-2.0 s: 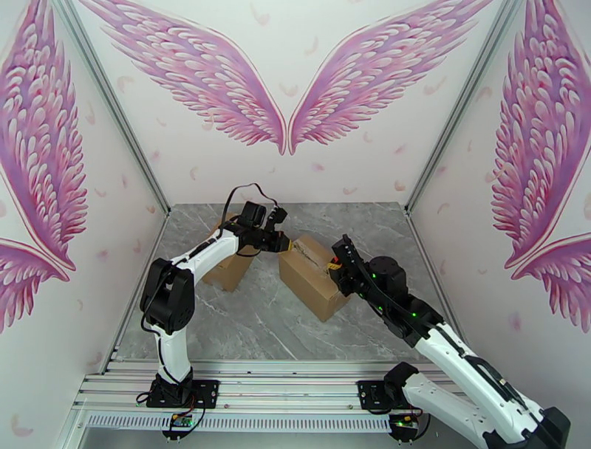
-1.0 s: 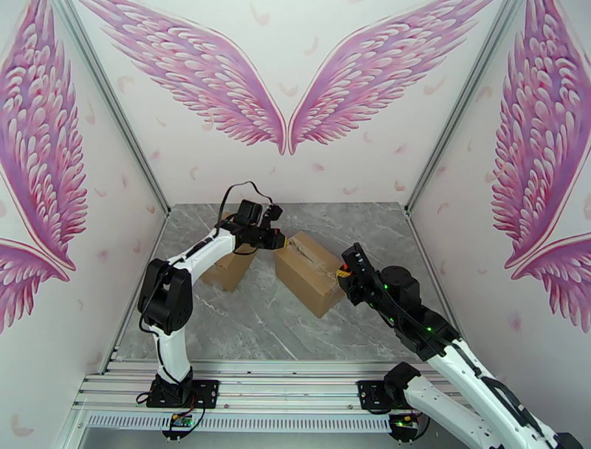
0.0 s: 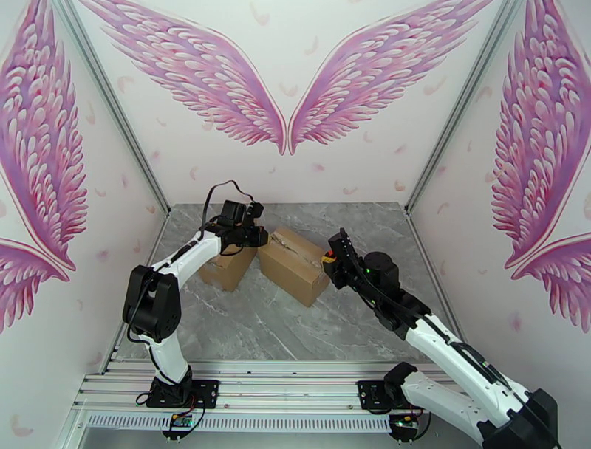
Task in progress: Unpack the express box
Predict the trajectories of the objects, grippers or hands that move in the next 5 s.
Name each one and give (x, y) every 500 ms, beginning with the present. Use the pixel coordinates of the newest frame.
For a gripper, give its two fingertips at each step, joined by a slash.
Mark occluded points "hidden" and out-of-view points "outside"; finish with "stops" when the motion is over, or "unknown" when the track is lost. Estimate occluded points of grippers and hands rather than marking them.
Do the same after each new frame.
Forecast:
cardboard box with crinkled tape: (295, 265) (293, 262) (295, 261) (294, 262) (294, 263) (294, 263) (293, 263) (292, 262) (293, 260) (299, 256) (304, 252)
red utility knife: (327, 259) (323, 255) (335, 264) (349, 267) (352, 261) (354, 255) (354, 253) (351, 253) (350, 255) (346, 258) (341, 260)
left gripper: (271, 242)/(271, 237) (268, 240)/(268, 236) (268, 241)/(268, 236) (266, 247)/(266, 241) (279, 264)/(279, 248) (292, 281)/(292, 255) (301, 285)/(301, 253) (306, 279)/(307, 245) (307, 276)/(307, 241) (304, 273)/(302, 238) (301, 270)/(296, 235)
right gripper: (321, 261)/(325, 257) (318, 256)/(321, 252) (331, 265)/(335, 262) (346, 266)/(351, 263) (349, 261)/(352, 258) (352, 257)/(353, 252) (351, 255)/(352, 249) (349, 254)/(350, 249) (347, 256)/(348, 250) (345, 259)/(345, 253) (342, 261)/(341, 256)

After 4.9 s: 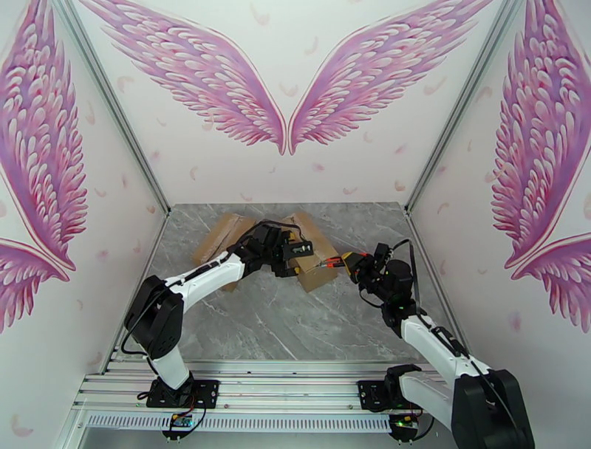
cardboard box with crinkled tape: (304, 252) (306, 250) (311, 249) (313, 249) (313, 249) (313, 250) (312, 257) (312, 264) stops
red utility knife: (342, 261) (336, 263) (336, 267) (344, 269) (348, 272) (350, 269) (353, 247) (352, 241) (348, 260) (343, 270) (331, 243)
left gripper: (301, 271)/(296, 236) (301, 268)/(294, 233) (303, 266)/(293, 231) (301, 254)/(293, 224) (298, 225)/(295, 211) (300, 217)/(299, 212) (300, 242)/(299, 236) (299, 256)/(299, 251) (301, 252)/(302, 247) (303, 253)/(304, 248) (302, 273)/(304, 267)
right gripper: (343, 261)/(342, 256) (337, 263)/(336, 257) (337, 267)/(336, 261) (344, 269)/(343, 264) (347, 272)/(345, 268) (349, 269)/(347, 264) (350, 248)/(352, 244) (350, 241)/(353, 238) (346, 260)/(349, 257) (341, 269)/(344, 267) (328, 244)/(332, 241)

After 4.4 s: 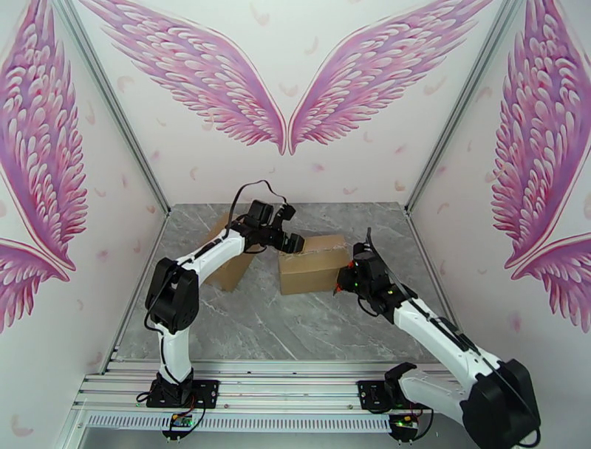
red utility knife: (345, 275) (333, 249) (319, 227) (340, 219) (370, 230) (371, 249) (371, 248) (372, 250) (371, 250) (370, 249) (371, 245)
left gripper: (303, 249)/(304, 244) (302, 269)/(304, 264) (308, 290)/(311, 285) (312, 296)/(311, 273) (312, 290)/(311, 249) (316, 286)/(321, 247) stops
right gripper: (344, 274)/(346, 272) (331, 249)/(334, 246) (316, 227)/(320, 225) (338, 220)/(339, 217) (368, 232)/(366, 227) (369, 251)/(368, 246) (368, 249)/(368, 244) stops

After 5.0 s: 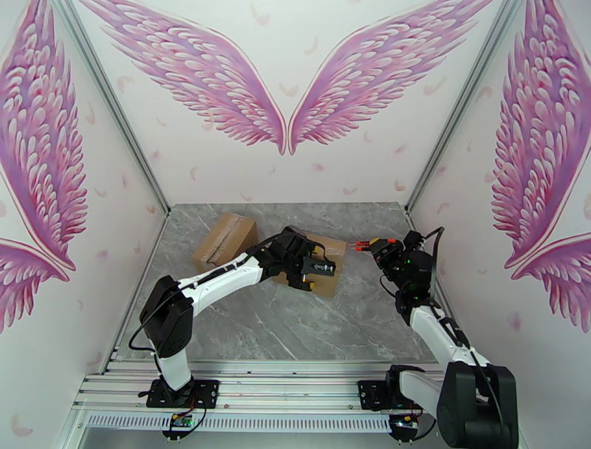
red utility knife: (371, 245) (369, 247) (367, 249) (366, 253) (363, 255) (361, 255) (361, 258) (363, 262) (361, 264) (362, 265) (368, 267)
right gripper: (369, 246)/(369, 241) (367, 247)/(367, 242) (365, 250)/(365, 244) (364, 253)/(364, 248) (362, 256)/(361, 250) (360, 255)/(358, 250) (360, 258)/(359, 253) (362, 263)/(361, 258) (361, 264)/(360, 259) (362, 265)/(361, 260) (368, 267)/(368, 261)

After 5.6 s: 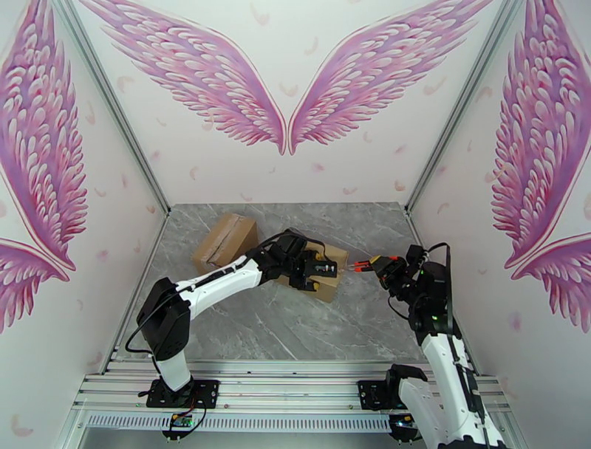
cardboard box with crinkled tape: (310, 267) (299, 265) (299, 272) (300, 276) (303, 274) (304, 273) (301, 273) (301, 272) (302, 272) stops
red utility knife: (370, 264) (373, 265) (369, 260) (362, 257) (360, 261) (360, 263) stops
left gripper: (319, 286)/(322, 256) (314, 280)/(312, 248) (316, 286)/(313, 252) (317, 292)/(316, 257) (316, 290)/(318, 259) (317, 292)/(319, 261) stops
right gripper: (370, 265)/(369, 260) (373, 265)/(372, 260) (369, 260)/(368, 254) (362, 257)/(360, 251) (360, 261)/(359, 256) (360, 263)/(359, 258) (359, 263)/(358, 258) stops

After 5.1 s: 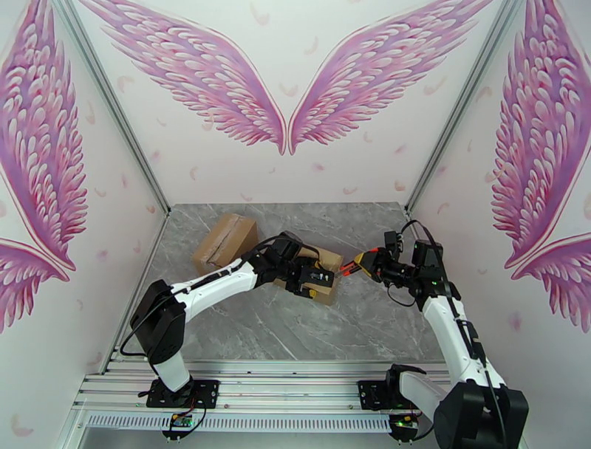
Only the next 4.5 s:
cardboard box with crinkled tape: (307, 271) (302, 267) (297, 263) (294, 261) (299, 263) (302, 266) (302, 270) (300, 276) stops
left gripper: (316, 295)/(321, 264) (315, 289)/(319, 260) (314, 284)/(317, 255) (315, 280)/(315, 251) (319, 282)/(317, 252) (322, 285)/(320, 254) (323, 287)/(320, 255) (323, 290)/(319, 257) stops

